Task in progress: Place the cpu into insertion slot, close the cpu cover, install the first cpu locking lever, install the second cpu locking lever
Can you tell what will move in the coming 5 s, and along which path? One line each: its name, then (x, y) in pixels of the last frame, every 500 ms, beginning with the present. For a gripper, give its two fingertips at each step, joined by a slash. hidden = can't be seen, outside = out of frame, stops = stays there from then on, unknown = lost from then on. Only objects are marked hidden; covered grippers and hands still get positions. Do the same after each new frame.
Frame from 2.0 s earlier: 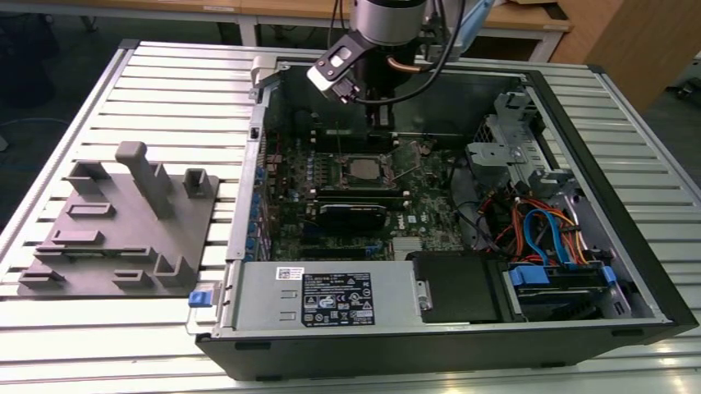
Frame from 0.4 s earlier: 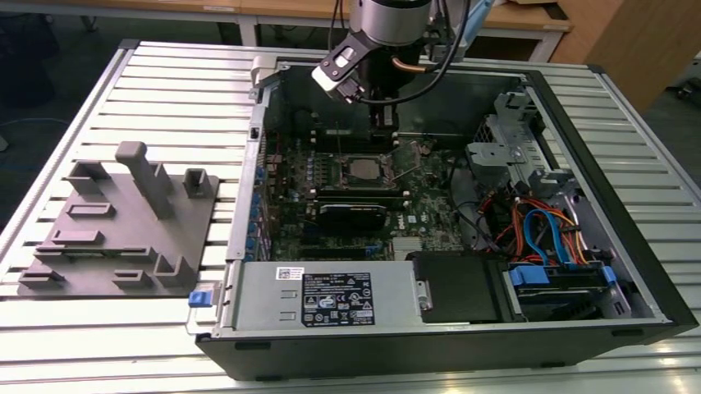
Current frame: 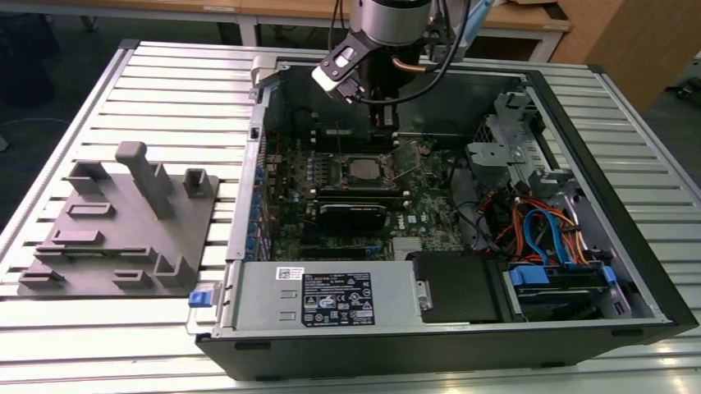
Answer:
gripper: (376, 150)/(376, 150) (376, 150)/(376, 150) (377, 150)/(377, 150) (379, 151)/(379, 150) (379, 151)/(379, 150) (379, 151)/(379, 150) (380, 151)/(380, 150) (384, 151)/(384, 150) (392, 151)/(392, 151) stops

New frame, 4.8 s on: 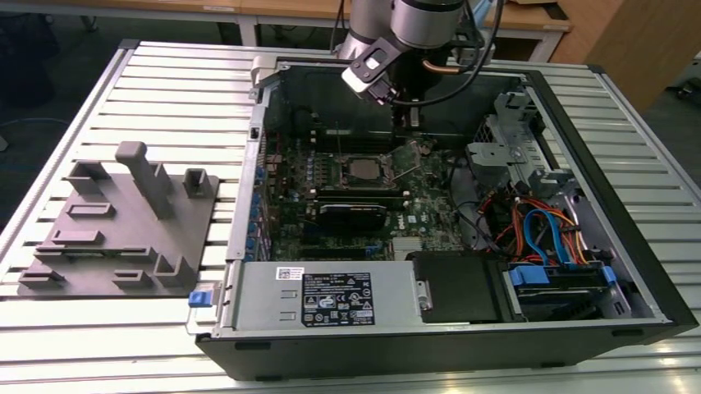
gripper: (396, 151)/(396, 151) (398, 151)/(398, 151) (399, 151)/(399, 151) (399, 151)/(399, 151) (401, 151)/(401, 151) (402, 151)/(402, 151) (403, 151)/(403, 151) (407, 152)/(407, 152) (413, 152)/(413, 152) (421, 153)/(421, 153) (425, 155)/(425, 155)

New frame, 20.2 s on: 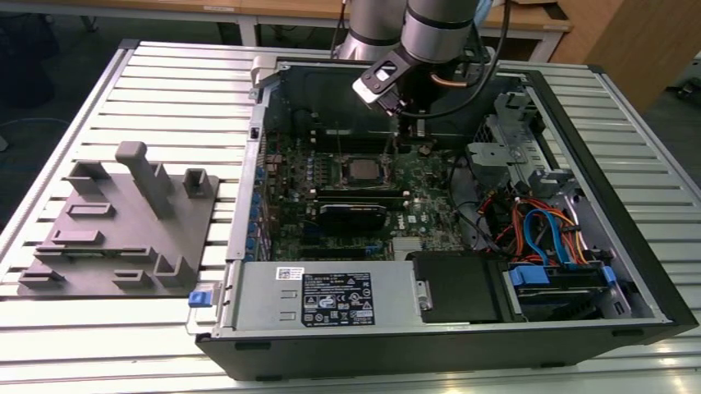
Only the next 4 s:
metal CPU socket cover: (389, 151) (388, 151) (387, 151) (387, 151) (371, 164) (365, 169) stops

